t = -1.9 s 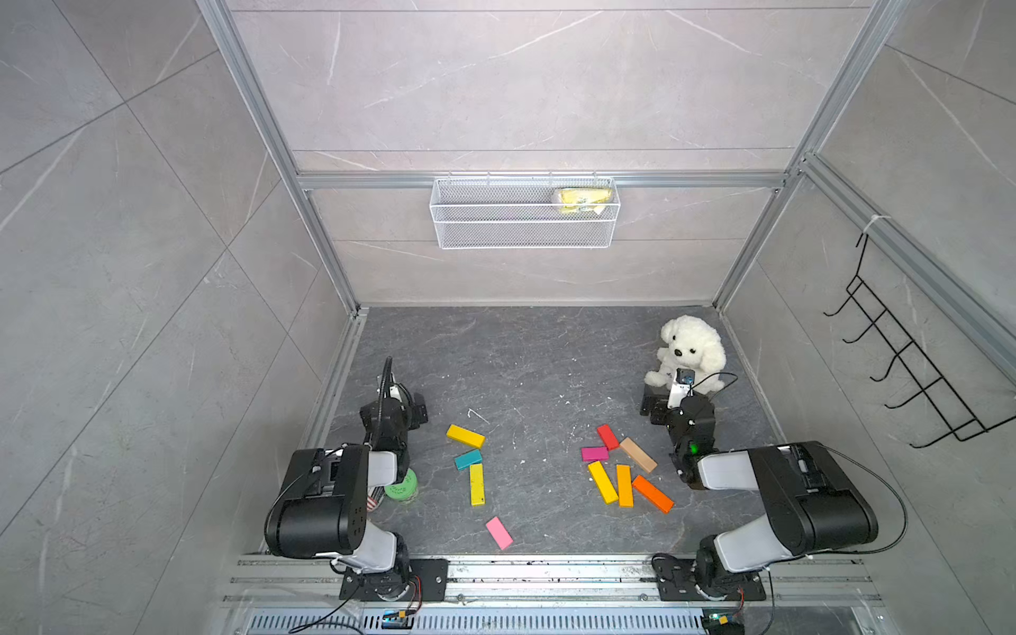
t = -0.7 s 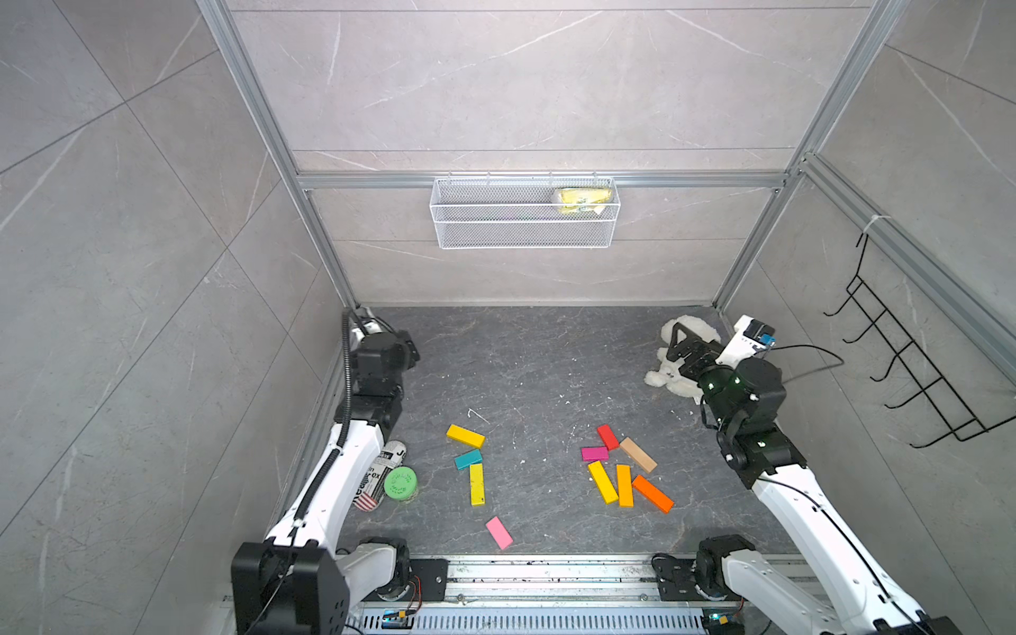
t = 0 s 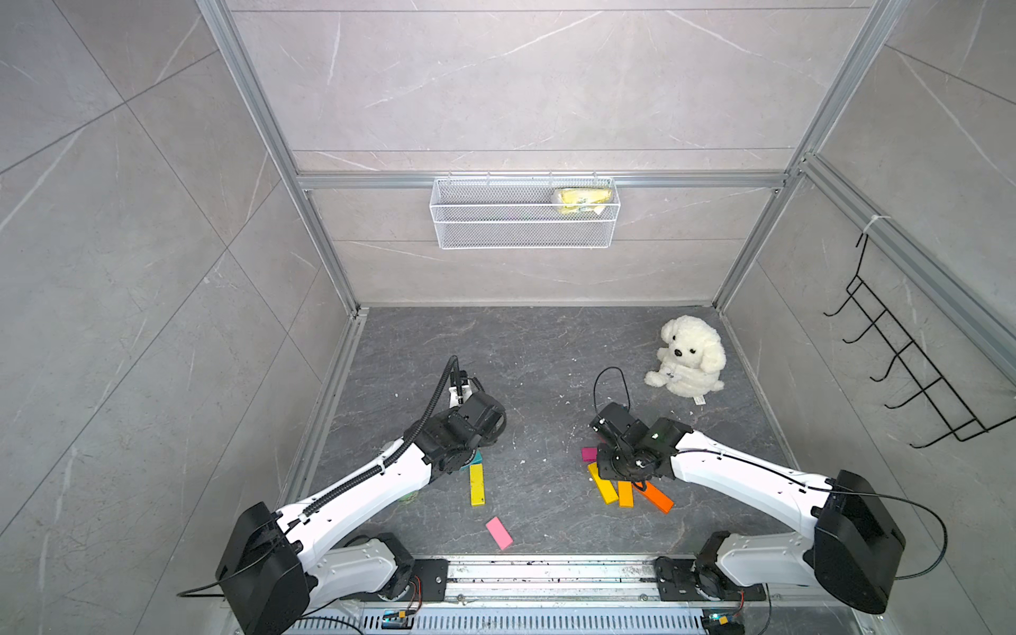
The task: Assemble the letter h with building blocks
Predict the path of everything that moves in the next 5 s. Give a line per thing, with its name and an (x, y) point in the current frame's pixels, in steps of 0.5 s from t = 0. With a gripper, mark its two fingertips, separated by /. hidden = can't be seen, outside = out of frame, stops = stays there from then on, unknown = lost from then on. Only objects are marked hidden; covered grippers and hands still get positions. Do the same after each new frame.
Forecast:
golden yellow block: (603, 483) (603, 483) (582, 474) hidden hidden (513, 432) stops
robot's left gripper: (455, 422)/(486, 417) (448, 433)/(479, 426) (444, 437)/(474, 429) (427, 444)/(455, 430) (425, 448)/(452, 433) stops
robot's right gripper: (601, 468)/(618, 469) (595, 491)/(616, 488) (592, 496)/(604, 493) (521, 446)/(532, 445) (512, 437)/(523, 436) (506, 438)/(527, 437) (500, 430)/(523, 428) stops

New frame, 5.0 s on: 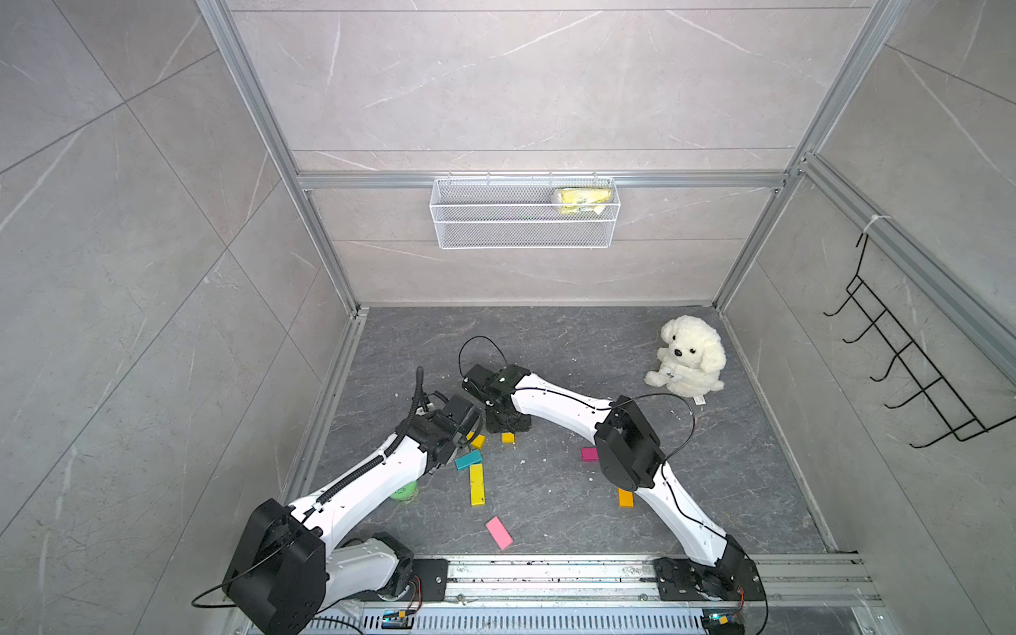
robot's right gripper: (500, 426)/(519, 425) (505, 427)/(517, 427) (500, 428)/(521, 427) (498, 427)/(527, 424) (568, 458)/(601, 454) (574, 460)/(610, 459) (579, 457)/(603, 457) (524, 470)/(549, 469) (506, 466)/(535, 465) (504, 468)/(535, 462) (513, 466)/(534, 460)

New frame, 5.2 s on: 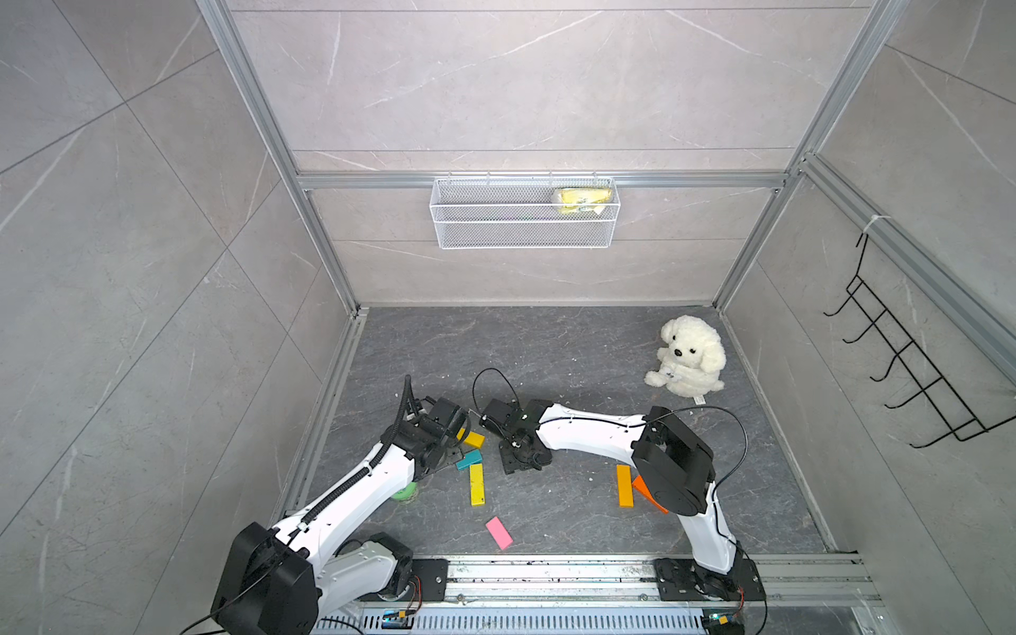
red block: hidden hidden hidden hidden hidden hidden hidden hidden (602, 444) (586, 458) (578, 464)
robot's right gripper: (511, 465)/(534, 459) (508, 456)/(532, 456) (508, 455)/(531, 455) (506, 453)/(530, 454) (506, 451)/(530, 452) (503, 452)/(539, 451) (564, 425)/(603, 432) (569, 427)/(604, 429) (586, 431)/(608, 432) (558, 453)/(580, 451) (540, 448)/(567, 445)

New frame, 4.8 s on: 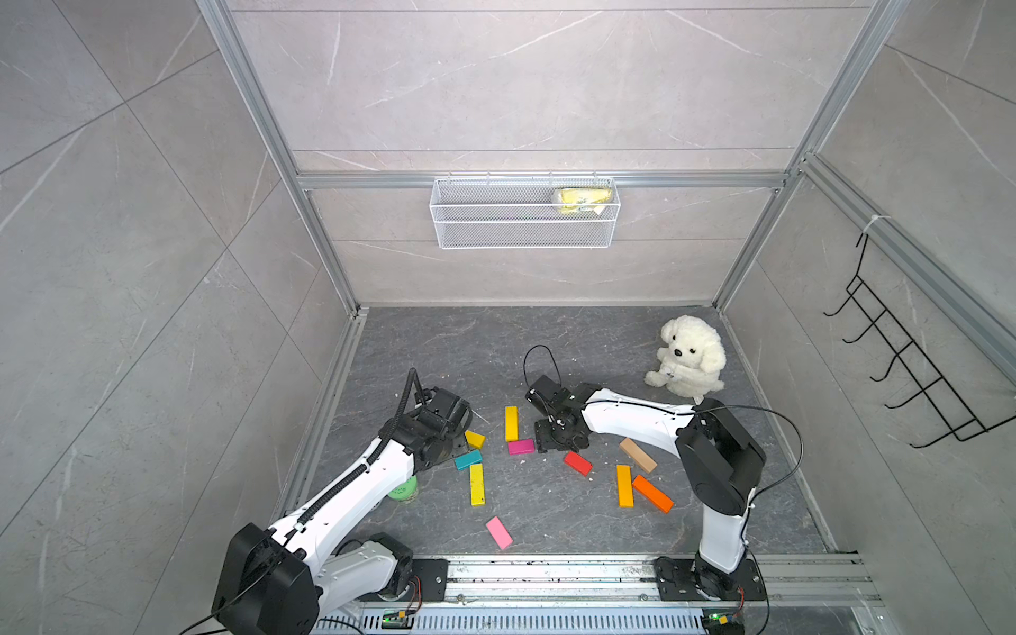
red block: (578, 464) (578, 464) (578, 464) (578, 464) (578, 464) hidden hidden hidden hidden (544, 452) (544, 452)
robot's right gripper: (542, 445)/(569, 442) (536, 450)/(563, 446) (532, 453)/(559, 448) (548, 449)/(583, 446) (567, 452)/(604, 458) (576, 467)/(606, 475) (559, 464)/(584, 465) (536, 453)/(560, 453) (532, 453)/(563, 452) stops

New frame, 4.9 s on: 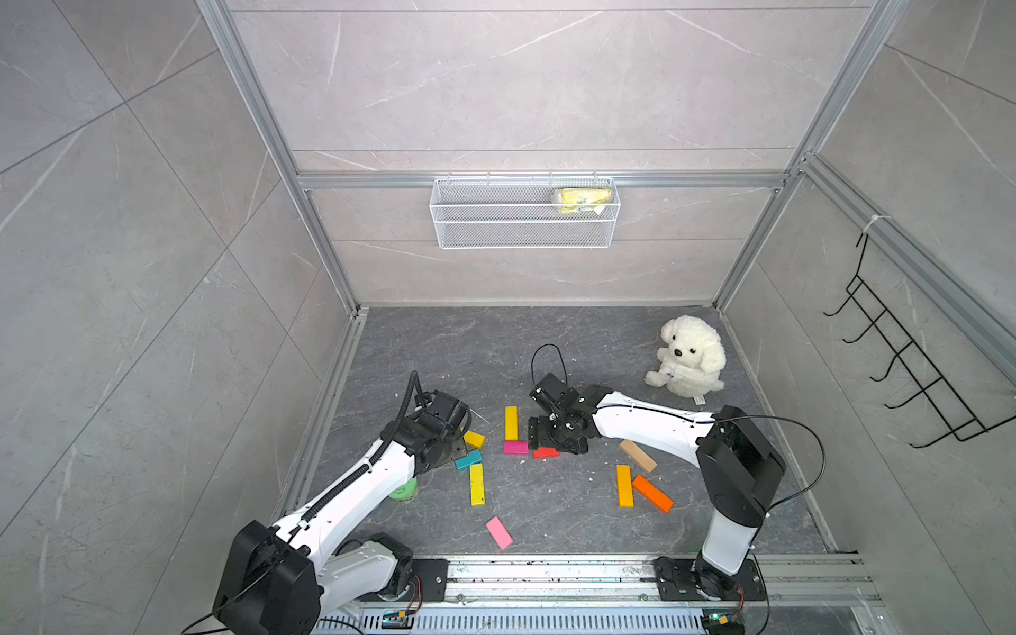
lemon yellow block: (476, 484) (476, 484) (476, 484) (476, 484) (476, 484) (476, 484) (482, 485) (489, 486) (505, 482) (511, 478) (510, 471)
robot's left gripper: (432, 454)/(457, 445) (433, 443)/(459, 433) (432, 444)/(457, 435) (431, 447)/(457, 438) (432, 447)/(457, 438) (447, 470)/(474, 463) (468, 491)/(493, 491) (481, 494)/(494, 494) (505, 488)/(517, 489) (505, 486)/(517, 486) (503, 480)/(515, 480)
robot's right gripper: (530, 443)/(564, 446) (525, 450)/(559, 453) (524, 451)/(557, 454) (521, 449)/(554, 453) (539, 452)/(574, 453) (543, 465)/(577, 461) (546, 454)/(583, 451) (557, 455)/(594, 454) (563, 458)/(601, 457) stops

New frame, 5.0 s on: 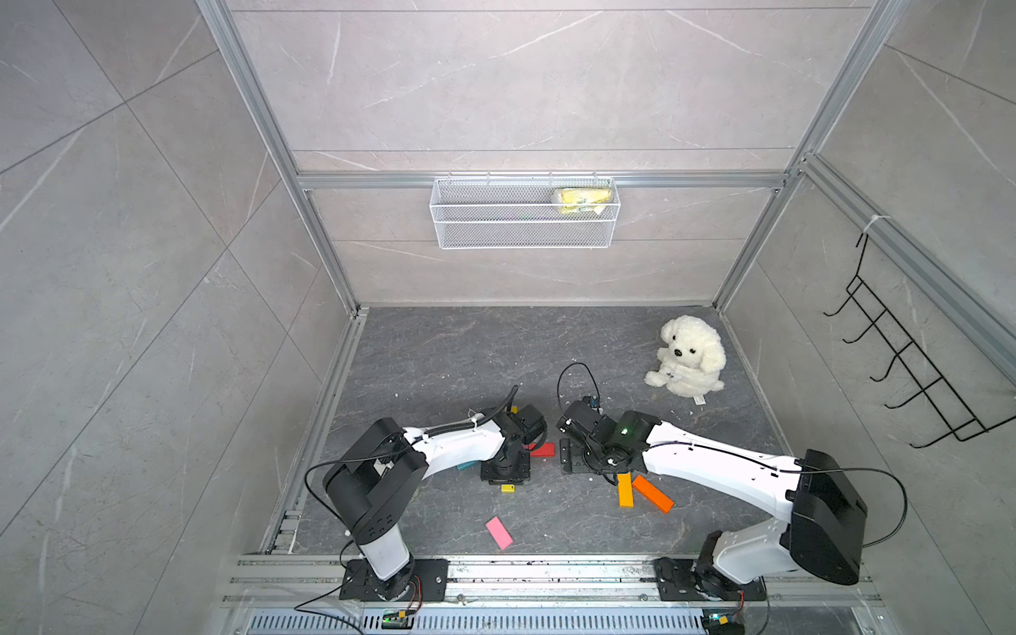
robot's left gripper: (503, 480)/(515, 480) (501, 478)/(521, 478) (446, 439)/(472, 430) (418, 444)/(441, 432) (422, 449)/(445, 438) stops
robot's right gripper: (565, 459)/(602, 459) (565, 459)/(603, 459) (519, 422)/(556, 424) (494, 426)/(523, 425) (497, 430)/(520, 428) (499, 432)/(517, 431) (503, 432)/(517, 431) (503, 433)/(517, 431) (504, 434)/(517, 433) (499, 436)/(522, 435) (498, 428)/(531, 425)

